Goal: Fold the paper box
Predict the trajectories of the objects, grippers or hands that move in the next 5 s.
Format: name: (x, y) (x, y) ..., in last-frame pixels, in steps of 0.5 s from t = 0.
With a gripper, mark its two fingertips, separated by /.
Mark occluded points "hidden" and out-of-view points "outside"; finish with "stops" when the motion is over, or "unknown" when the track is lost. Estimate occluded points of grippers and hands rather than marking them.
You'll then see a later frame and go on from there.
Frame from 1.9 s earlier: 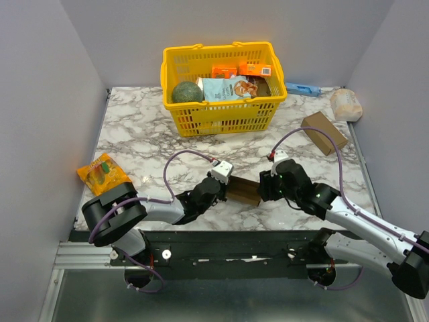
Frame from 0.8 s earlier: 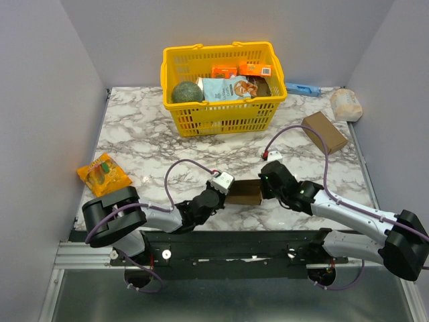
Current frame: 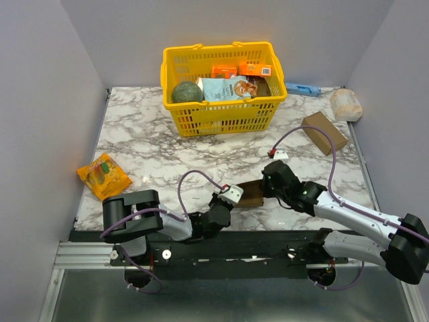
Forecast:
small brown paper box: (247, 194) (245, 196) (241, 197) (241, 197) (243, 198) (244, 201) (245, 205) (247, 209) stops
robot's left gripper: (227, 190)/(227, 190) (225, 189)/(225, 189) (223, 191)/(223, 191) (223, 194)/(223, 194) (225, 197)/(225, 197) (220, 196)/(231, 205) (220, 198)/(236, 215) (222, 203)/(237, 222) (222, 185)/(239, 191) (225, 203)/(235, 207) (228, 203)/(237, 207)
robot's right gripper: (259, 186)/(259, 186) (257, 189)/(257, 189) (251, 205)/(262, 204) (261, 195)/(272, 195) (240, 179)/(251, 178) (241, 193)/(250, 193) (245, 195)/(254, 196) (248, 194)/(257, 195) (249, 193)/(258, 195) (249, 193)/(258, 195) (250, 192)/(267, 195)

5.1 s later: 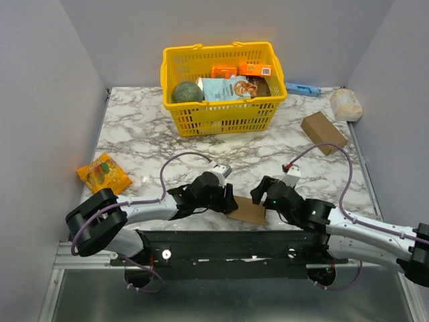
robot's left gripper: (228, 203)/(237, 206) (230, 202)/(236, 205) (222, 201)/(235, 206) (217, 205)/(228, 209) (220, 210)/(233, 214) (228, 216)/(235, 218) (231, 220)/(237, 221) (224, 208)/(233, 211) (222, 218)/(230, 220) (221, 211)/(231, 214) (226, 215)/(232, 216)
robot's right gripper: (252, 191)/(269, 195) (255, 208)/(270, 211) (252, 211)/(264, 215) stops

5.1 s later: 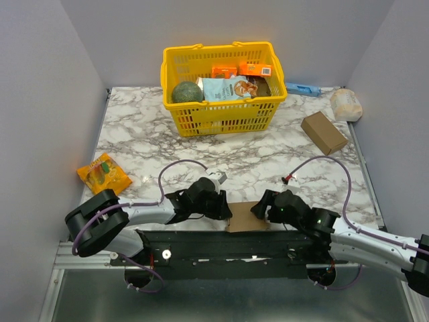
small brown paper box: (247, 217) (245, 214) (242, 210) (241, 209) (240, 209) (240, 208) (240, 207) (240, 206) (243, 204) (247, 210) (244, 222)
robot's left gripper: (226, 213)/(231, 214) (216, 190)/(224, 192) (217, 193)/(225, 197) (218, 197)/(226, 200) (215, 199)/(226, 204) (204, 179)/(220, 182) (189, 165)/(205, 168) (172, 164)/(191, 165) (169, 164)/(188, 165) (172, 163)/(190, 166) (198, 168)/(209, 181)
robot's right gripper: (252, 209)/(267, 211) (246, 206)/(263, 199) (255, 210)/(266, 209) (258, 208)/(263, 208) (256, 207)/(262, 207) (236, 209)/(252, 197) (226, 223)/(238, 206) (224, 220)/(234, 206) (227, 217)/(232, 209) (238, 209)/(239, 208) (243, 205)/(243, 205)

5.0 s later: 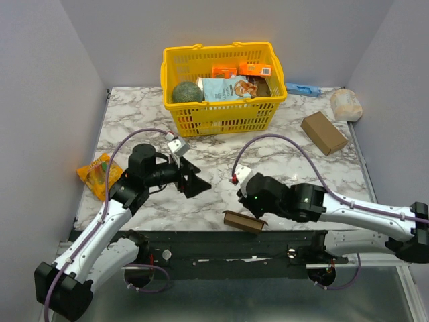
small brown paper box: (244, 222) (244, 222) (244, 222) (244, 222) (242, 217) (241, 215) (240, 217) (237, 216) (237, 205) stops
robot's left gripper: (202, 171)/(211, 185) (211, 183)/(218, 202) (207, 178)/(216, 197) (204, 176)/(214, 195) (213, 187)/(219, 205) (221, 197)/(223, 216) (225, 208)/(226, 220) (225, 207)/(225, 214) (224, 203)/(225, 210) stops
robot's right gripper: (244, 205)/(244, 204) (240, 224)/(250, 205) (235, 228)/(246, 209) (238, 222)/(241, 215) (236, 215)/(238, 209) (236, 217)/(237, 211) (235, 220)/(236, 213) (236, 212)/(244, 193) (258, 193)/(268, 183) (261, 196)/(267, 190) (260, 198)/(264, 194)

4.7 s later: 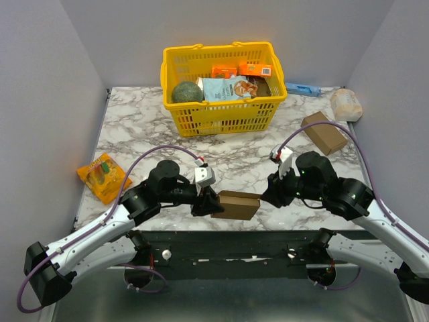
small brown paper box: (237, 205) (237, 205) (234, 204) (232, 202) (229, 201) (227, 201) (226, 200) (225, 196) (227, 192) (230, 193) (233, 198)
robot's left gripper: (224, 203)/(224, 209) (224, 203)/(225, 209) (222, 202)/(224, 209) (220, 202)/(222, 208) (218, 200)/(220, 206) (215, 200)/(218, 206) (213, 197)/(217, 203) (213, 194)/(217, 198) (213, 183)/(218, 187) (214, 183)/(217, 189) (219, 191)/(219, 197)
robot's right gripper: (261, 197)/(266, 191) (260, 198)/(263, 194) (259, 196)/(259, 196) (255, 191)/(255, 191) (251, 189)/(251, 189) (249, 190)/(249, 190) (247, 189)/(247, 189) (247, 188)/(247, 188) (243, 197)/(247, 195) (252, 204)/(266, 190) (250, 209)/(259, 190)

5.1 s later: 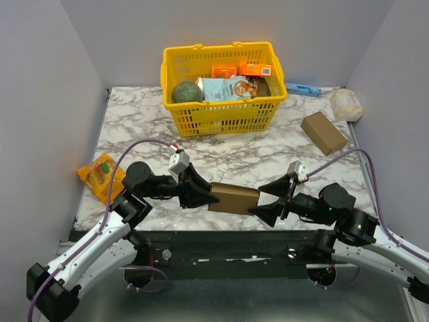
small brown paper box: (233, 199) (233, 197) (246, 211) (246, 212) (245, 214) (245, 215) (242, 212) (236, 201) (231, 194) (227, 196) (224, 198)
robot's left gripper: (219, 192)/(219, 198) (219, 192)/(219, 198) (212, 178)/(217, 196) (214, 175)/(218, 194) (229, 189)/(230, 209) (239, 200)/(237, 219) (242, 208)/(242, 214) (234, 197)/(235, 203) (227, 189)/(228, 195) (226, 191)/(229, 201) (231, 180)/(236, 199)
robot's right gripper: (248, 208)/(257, 189) (245, 202)/(249, 192) (246, 201)/(249, 194) (245, 203)/(247, 196) (244, 205)/(246, 198) (243, 205)/(245, 199) (242, 205)/(244, 199) (243, 201)/(254, 186) (242, 194)/(256, 186) (250, 197)/(265, 192) (254, 196)/(269, 191)

